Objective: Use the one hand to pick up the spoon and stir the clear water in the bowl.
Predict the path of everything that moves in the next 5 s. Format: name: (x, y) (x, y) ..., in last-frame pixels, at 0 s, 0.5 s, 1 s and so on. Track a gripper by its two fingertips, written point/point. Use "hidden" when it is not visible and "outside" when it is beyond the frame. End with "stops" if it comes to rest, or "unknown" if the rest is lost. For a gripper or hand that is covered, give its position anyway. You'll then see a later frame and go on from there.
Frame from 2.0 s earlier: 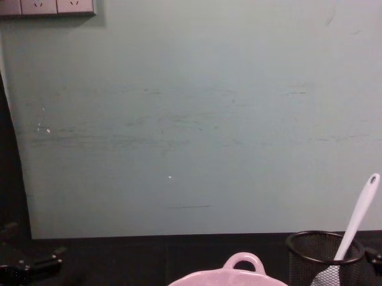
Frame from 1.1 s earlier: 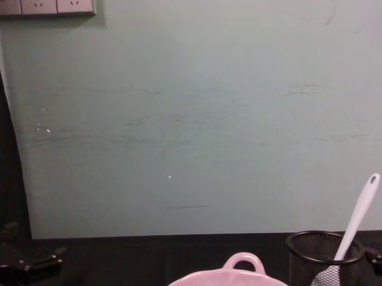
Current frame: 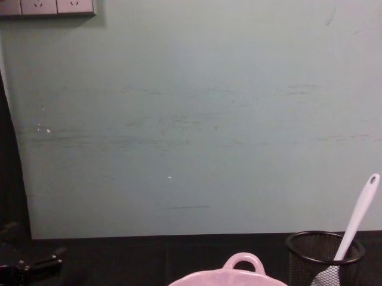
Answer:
white silicone spatula: (344, 247) (344, 247) (344, 247) (344, 246) (344, 245) (345, 217) (337, 161) (320, 163) (302, 166) (285, 169) (231, 230)
robot's right gripper: outside (368, 209)/outside (345, 182)/(375, 205) (347, 179)/(366, 198) (357, 184)/(364, 190) (355, 152)/(359, 153) (341, 95)/(346, 94) (338, 88)/(343, 88) (338, 89)/(343, 89) (286, 96)/(291, 95) (217, 167)/(223, 164)

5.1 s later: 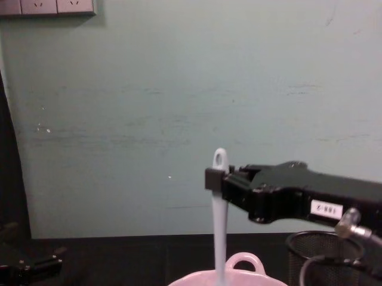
white silicone spatula: (220, 242) (204, 248) (254, 232) (222, 256) (198, 251) (232, 239) (251, 244) (236, 252) (212, 254) (244, 240) (252, 245)
robot's right gripper: (209, 178)/(215, 174) (196, 186)/(202, 184) (250, 172)/(255, 170) (220, 191)/(226, 187) (180, 189)/(186, 185) (233, 177)/(238, 175) (253, 179)/(258, 176) (203, 205)/(209, 200) (188, 194)/(194, 190) (249, 178)/(255, 176) (247, 185)/(253, 181)

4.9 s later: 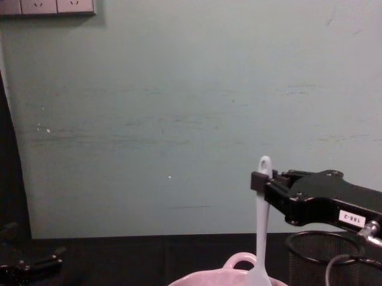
white silicone spatula: (261, 240) (212, 265) (192, 256) (238, 241) (236, 256) (232, 256) (225, 248) (233, 247) (251, 252) (183, 276) (196, 253)
robot's right gripper: (256, 178)/(262, 175) (203, 200)/(209, 195) (183, 192)/(190, 189) (231, 180)/(237, 178) (246, 186)/(252, 182) (189, 203)/(195, 197) (197, 184)/(203, 181) (251, 178)/(257, 175) (245, 187)/(251, 183) (167, 214)/(173, 208) (189, 189)/(195, 186)

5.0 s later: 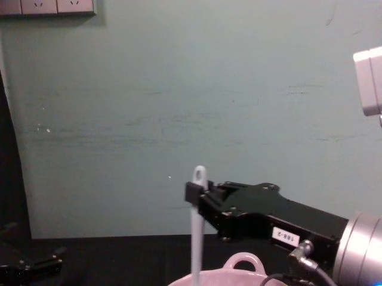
white silicone spatula: (196, 253) (249, 242) (240, 255) (186, 272) (190, 253) (201, 258) (213, 264) (226, 258) (239, 245) (252, 232) (237, 222)
robot's right gripper: (189, 189)/(195, 186) (247, 179)/(253, 175) (230, 194)/(236, 189) (158, 213)/(165, 206) (185, 183)/(192, 180) (244, 177)/(250, 175) (236, 190)/(242, 185) (178, 201)/(184, 195) (191, 186)/(197, 182) (247, 172)/(253, 170) (228, 196)/(234, 191)

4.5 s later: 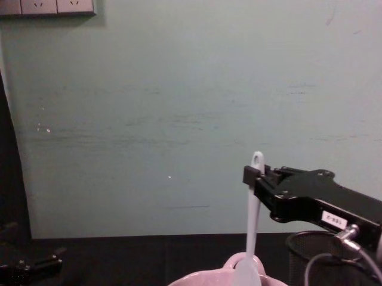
white silicone spatula: (252, 232) (237, 222) (223, 212) (221, 201) (269, 184) (317, 168) (328, 199) (331, 230) (334, 242) (340, 245) (344, 247)
robot's right gripper: (247, 172)/(253, 170) (228, 196)/(234, 191) (175, 198)/(182, 192) (211, 117)/(218, 113) (283, 63)/(288, 60) (326, 88)/(330, 88) (330, 139)/(334, 139) (337, 168)/(341, 169) (340, 176)/(349, 179) (352, 210)/(377, 217) (372, 223)/outside

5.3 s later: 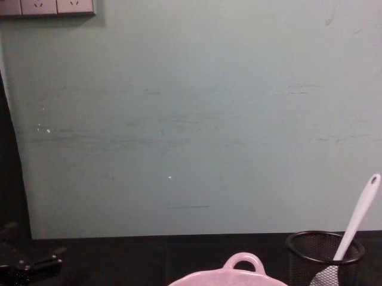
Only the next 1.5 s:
robot's right gripper: outside (381, 255)/outside stops

